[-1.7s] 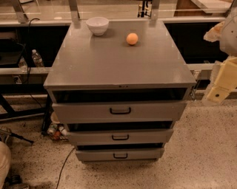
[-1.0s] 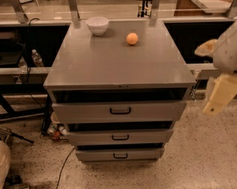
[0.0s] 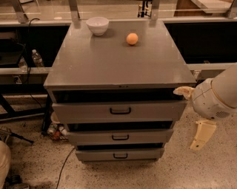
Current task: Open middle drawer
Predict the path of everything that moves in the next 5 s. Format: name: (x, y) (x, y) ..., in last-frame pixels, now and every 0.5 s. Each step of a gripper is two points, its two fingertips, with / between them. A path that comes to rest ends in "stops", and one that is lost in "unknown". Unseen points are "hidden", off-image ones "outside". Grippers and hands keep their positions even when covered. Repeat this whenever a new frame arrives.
robot gripper with yellow fingers: (174, 92)/(193, 149) (172, 109)/(192, 162) (171, 121)/(188, 171) (170, 127)/(183, 174) (169, 125)/(182, 172) (168, 128)/(180, 174) (163, 130)/(174, 174) (156, 131)/(165, 171) (147, 128)/(155, 165) (140, 125)/(147, 160) (135, 124)/(141, 158)

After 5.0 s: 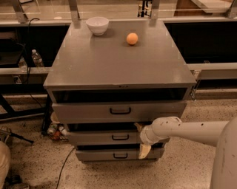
gray middle drawer: (120, 134) (120, 136) (120, 138) (120, 141) (120, 141) (120, 142) (121, 143) (121, 145) (121, 148) (121, 148) (121, 151)
robot gripper with yellow fingers: (135, 124)/(141, 158) (135, 129)/(138, 155) (136, 135)/(138, 151) (137, 139)/(139, 149) (137, 140)/(139, 149) (138, 142)/(139, 151) (139, 145)/(140, 153) (140, 149)/(141, 158) (141, 155)/(142, 164) (142, 155)/(143, 165) (144, 160)/(144, 170)

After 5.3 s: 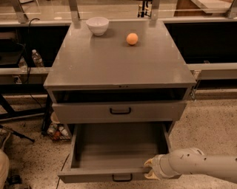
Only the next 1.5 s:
gray middle drawer: (121, 153) (121, 157) stops
robot gripper with yellow fingers: (144, 165)/(145, 175) (146, 172)/(147, 182) (147, 174)/(147, 184) (155, 162)/(158, 188)

